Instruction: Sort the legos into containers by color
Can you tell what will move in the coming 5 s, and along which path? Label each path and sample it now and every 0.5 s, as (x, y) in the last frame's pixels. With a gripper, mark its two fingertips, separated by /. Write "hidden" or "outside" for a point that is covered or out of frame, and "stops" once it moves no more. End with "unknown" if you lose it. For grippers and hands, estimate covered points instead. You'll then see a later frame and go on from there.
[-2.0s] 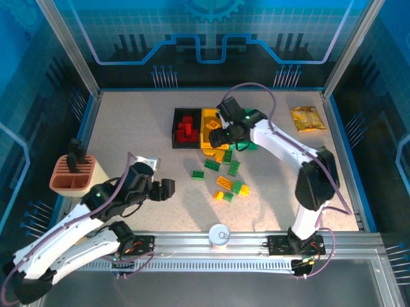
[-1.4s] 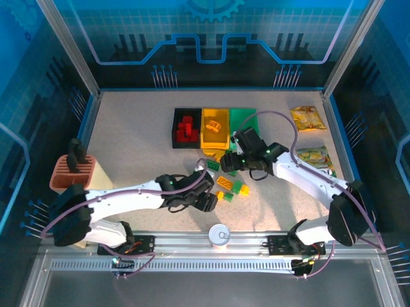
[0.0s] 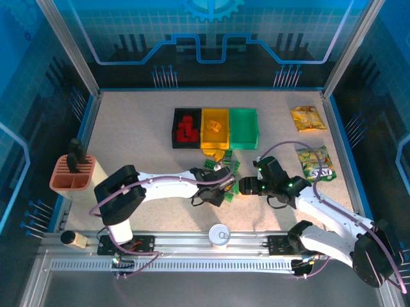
small yellow lego brick: (244, 190) hidden hidden hidden hidden hidden (240, 197) hidden hidden hidden hidden
robot's left gripper: (212, 194)/(218, 197) (201, 154)/(207, 155) (206, 127)/(213, 127) (196, 126)/(213, 127) (176, 150)/(193, 151) (164, 157)/(181, 158) (161, 158)/(178, 159) (161, 160)/(178, 160) (159, 165)/(176, 165) (167, 185)/(183, 186) (167, 194)/(184, 195)
robot's right gripper: (242, 185)/(259, 184) (243, 188)/(259, 188) (246, 190)/(261, 190) (246, 192)/(262, 192) (242, 190)/(257, 187) (235, 189)/(248, 185) (231, 195)/(242, 191) (236, 198)/(247, 195) (235, 192)/(241, 190) (218, 156)/(225, 154) (212, 135)/(219, 133)

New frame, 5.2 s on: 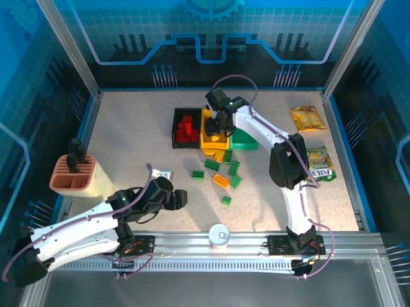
yellow lego brick: (209, 152) hidden hidden hidden hidden hidden (202, 164) (201, 164) (201, 166) hidden hidden
robot's right gripper: (210, 132)/(221, 129) (212, 139)/(224, 135) (202, 158)/(214, 152) (200, 157)/(211, 152) (199, 157)/(210, 151) (190, 176)/(199, 169) (190, 165)/(202, 157) (193, 167)/(209, 158) (195, 169)/(207, 163) (195, 163)/(207, 157) (212, 132)/(224, 129)

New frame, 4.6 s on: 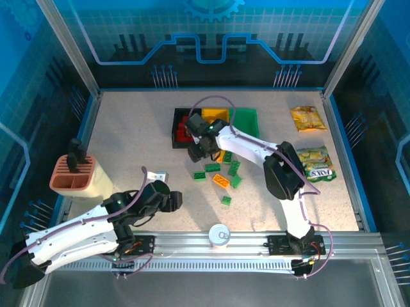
robot's left gripper: (162, 196)/(179, 196) (163, 196)/(179, 197) (164, 196)/(180, 197) (182, 185)/(199, 189) (204, 182)/(220, 187) (213, 179)/(228, 187) (212, 177)/(226, 186) (214, 178)/(225, 185) (206, 157)/(219, 161) (204, 134)/(217, 136) (207, 128)/(221, 129)
robot's right gripper: (197, 157)/(208, 151) (210, 132)/(225, 128) (209, 134)/(228, 128) (218, 149)/(237, 143) (231, 162)/(250, 157) (244, 167)/(263, 165) (246, 169)/(265, 167) (248, 170)/(266, 169) (250, 173)/(269, 172) (251, 178)/(269, 178) (252, 180)/(270, 180)

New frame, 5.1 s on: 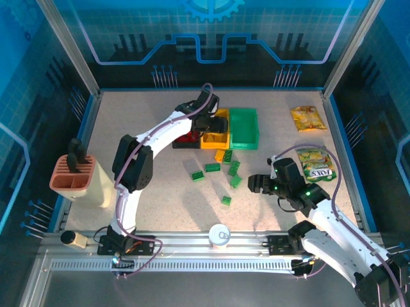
robot's left gripper: (207, 127)/(223, 128) (199, 125)/(217, 126) (176, 156)/(193, 157) (168, 180)/(185, 181) (164, 186)/(181, 187) (164, 187)/(181, 188) (164, 188)/(181, 188) stops
robot's right gripper: (251, 180)/(270, 180) (247, 178)/(265, 178) (226, 164)/(239, 162) (215, 156)/(227, 154) (215, 157)/(227, 154) (213, 156)/(225, 154) (210, 157)/(219, 154) (206, 160)/(215, 157) (204, 143)/(212, 141) (204, 125)/(221, 121) (205, 136)/(222, 133)

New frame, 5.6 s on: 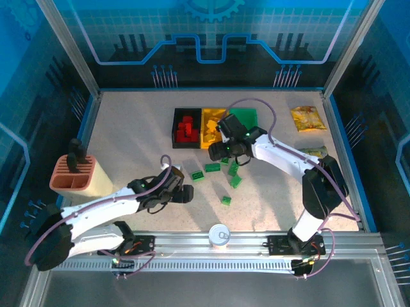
green lego brick: (197, 176) (197, 176) hidden hidden hidden hidden hidden (245, 135) stops
robot's left gripper: (171, 190)/(189, 192) (186, 181)/(204, 184) (191, 177)/(208, 180) (195, 175)/(205, 177) (201, 163)/(211, 166) (223, 140)/(233, 142) (235, 124)/(245, 125) (235, 118)/(252, 119) (221, 123)/(239, 125) (193, 146)/(211, 149) (169, 154)/(188, 156)
robot's right gripper: (214, 154)/(231, 149) (225, 169)/(242, 165) (234, 177)/(251, 175) (235, 178)/(252, 176) (240, 177)/(258, 176) (251, 182)/(269, 183) (256, 186)/(274, 187) (255, 188)/(272, 190) (249, 191)/(266, 192) (228, 204)/(243, 199) (226, 204)/(235, 201)

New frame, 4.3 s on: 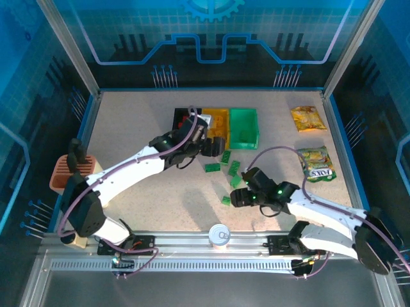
small green lego brick: (226, 200) hidden hidden (220, 194) hidden hidden hidden hidden (237, 125) stops
robot's left gripper: (203, 140)/(221, 143) (176, 151)/(195, 153) (162, 163)/(181, 163) (156, 172)/(174, 172) (153, 176)/(172, 176) (153, 176)/(172, 176) (154, 181)/(172, 180) (158, 189)/(175, 188) (164, 190)/(182, 189) (185, 176)/(204, 176) (203, 164)/(221, 165)
robot's right gripper: (235, 197)/(251, 194) (222, 206)/(237, 201) (222, 199)/(227, 198) (211, 188)/(224, 183) (215, 194)/(224, 190) (217, 186)/(222, 184) (240, 136)/(245, 135) (234, 126)/(249, 125) (236, 133)/(253, 131) (242, 169)/(260, 168) (247, 179)/(267, 178)

